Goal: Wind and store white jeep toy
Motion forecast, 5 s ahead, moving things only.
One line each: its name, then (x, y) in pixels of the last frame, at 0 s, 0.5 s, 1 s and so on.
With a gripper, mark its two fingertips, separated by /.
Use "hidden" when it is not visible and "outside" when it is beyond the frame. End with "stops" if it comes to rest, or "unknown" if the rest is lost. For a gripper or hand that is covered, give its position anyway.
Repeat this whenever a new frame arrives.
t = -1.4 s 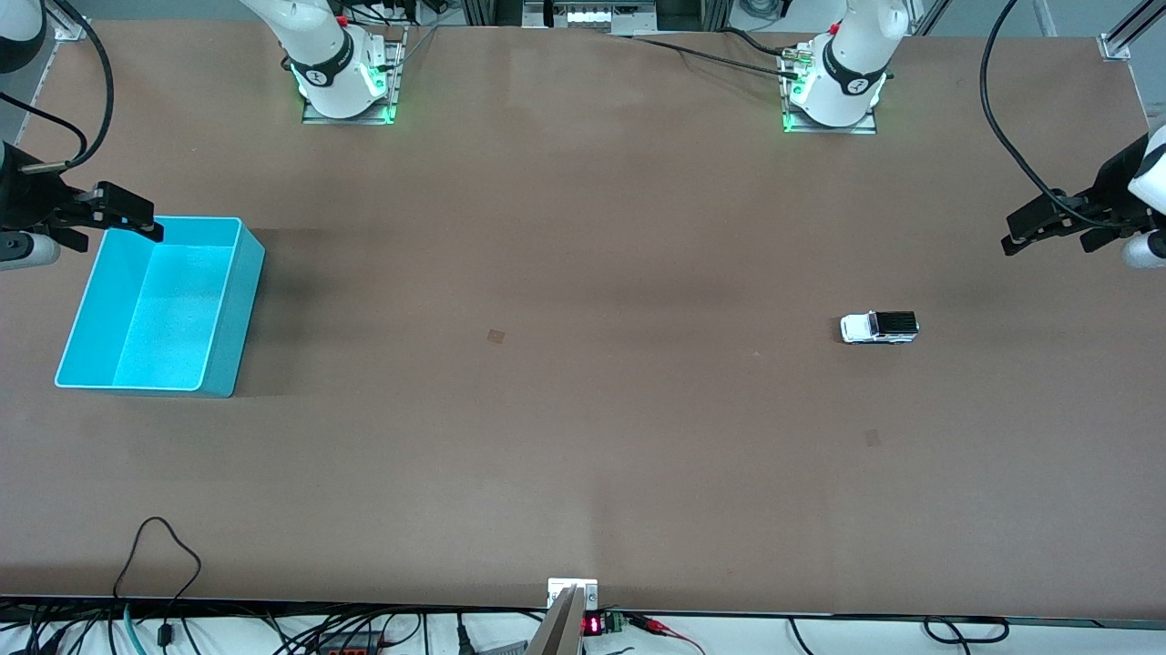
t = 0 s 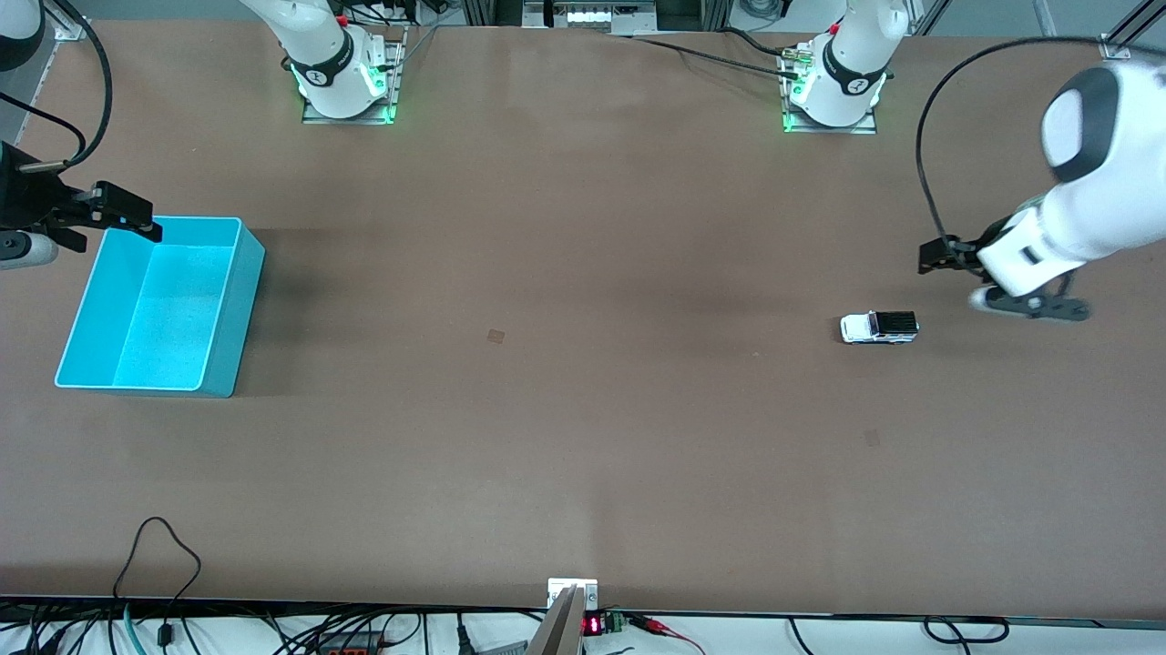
robot's left gripper: (923, 267)/(981, 276) (898, 265)/(940, 297) (906, 279)/(928, 325) (909, 297)/(921, 344) (901, 300)/(910, 346) (898, 303)/(905, 348) (895, 299)/(901, 344) (890, 300)/(895, 345) (883, 302)/(887, 345) (884, 310)/(888, 340) (884, 314)/(887, 338)
robot's right gripper: (87, 245)/(156, 235) (68, 244)/(141, 236) (54, 241)/(128, 234) (50, 233)/(122, 234) (61, 230)/(133, 233) (61, 230)/(133, 233) (61, 230)/(133, 233) (61, 230)/(133, 233) (65, 230)/(137, 233) stops

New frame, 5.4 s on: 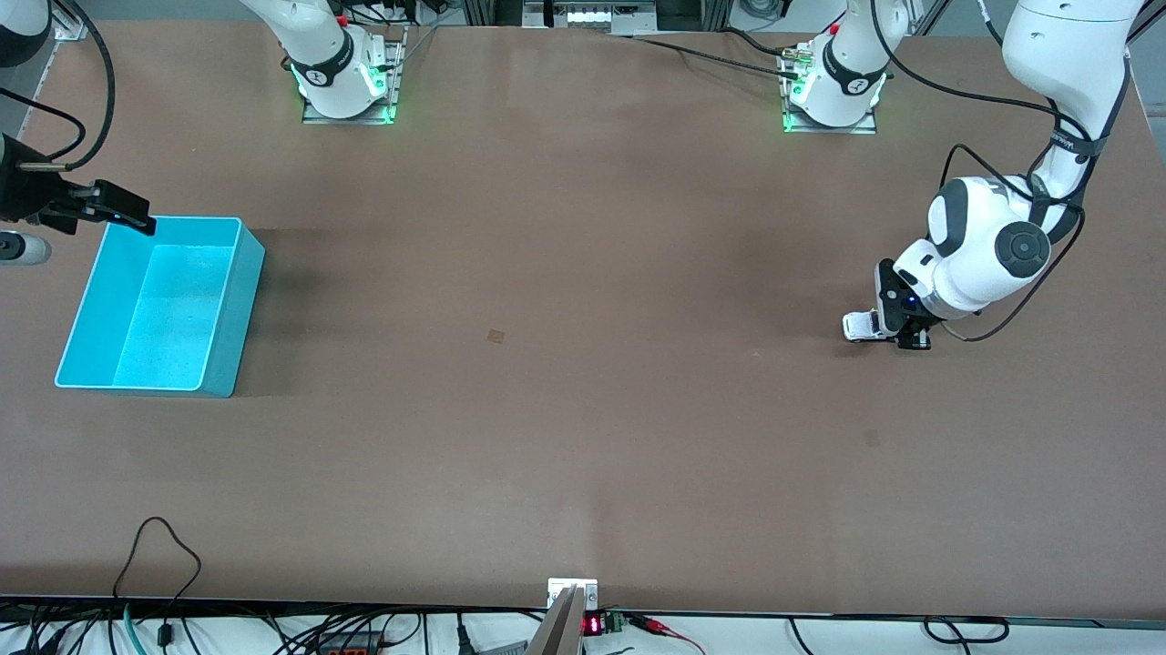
white jeep toy: (882, 326) (896, 325) (909, 323) (927, 321) (946, 318) (954, 317) (957, 317) (939, 318) (873, 323) (784, 328) (671, 335)
robot's left gripper: (887, 314)/(889, 338) (895, 313)/(898, 337) (915, 311)/(920, 335) (932, 309)/(938, 333) (949, 307)/(954, 331) (970, 305)/(975, 329) (961, 296)/(967, 336) (974, 278)/(976, 327) (958, 291)/(961, 340) (892, 308)/(907, 357) (868, 327)/(910, 364)

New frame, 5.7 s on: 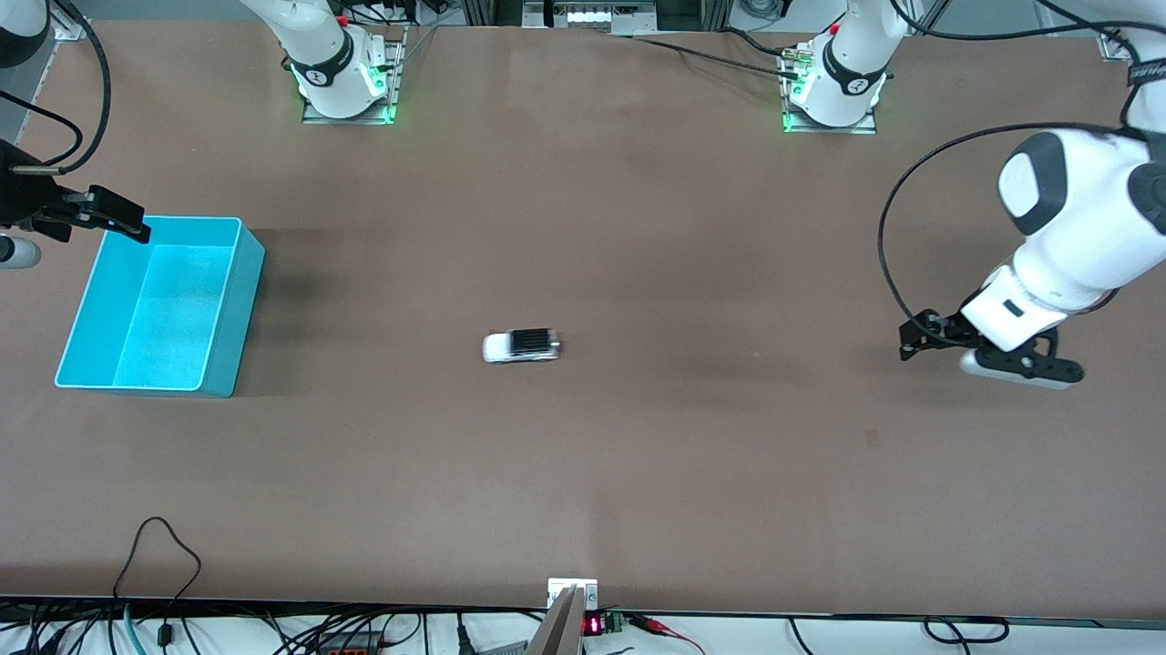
white jeep toy: (521, 346) (424, 352) (356, 356) (333, 357) (331, 358) (330, 358) (330, 358) (330, 358) (330, 358) (327, 360) (320, 363)
robot's left gripper: (903, 354)/(961, 365) (971, 333)/(1036, 335) (1000, 309)/(1065, 305) (1025, 292)/(1093, 287) (991, 288)/(1059, 286) (997, 280)/(1067, 281) (988, 276)/(1058, 278) (979, 276)/(1048, 275) (980, 275)/(1048, 274) (993, 276)/(1061, 273) (991, 276)/(1059, 273)
robot's right gripper: (71, 235)/(143, 236) (75, 237)/(147, 238) (84, 243)/(155, 244) (130, 266)/(196, 262) (187, 299)/(244, 278) (238, 328)/(271, 282) (284, 347)/(297, 298) (316, 370)/(320, 323) (330, 378)/(333, 333) (338, 377)/(340, 342) (336, 376)/(339, 350)

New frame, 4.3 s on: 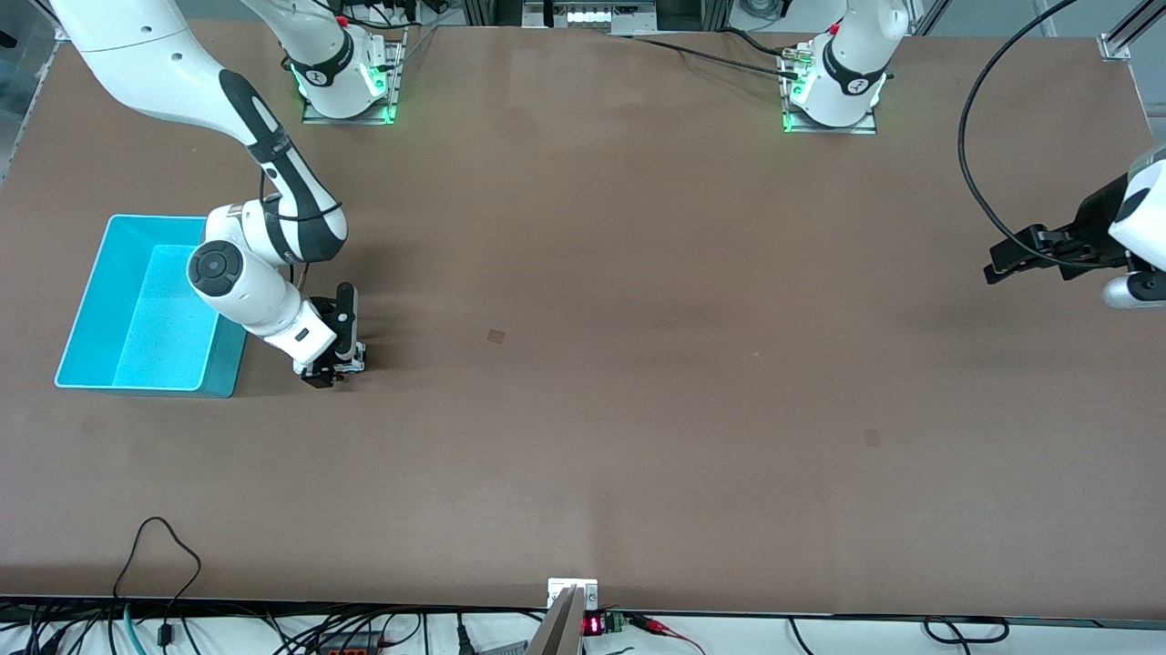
white jeep toy: (330, 358) (323, 361) (306, 359) (224, 321) (152, 285) (165, 290) (180, 299) (186, 301) stops
robot's right gripper: (337, 379)/(339, 338) (338, 374)/(340, 348) (309, 379)/(320, 352) (207, 345)/(236, 325) (128, 299)/(161, 293) (145, 300)/(175, 301) (165, 310)/(192, 310) (169, 310)/(197, 311) (151, 312)/(199, 313) (93, 301)/(150, 301) (35, 289)/(106, 284)

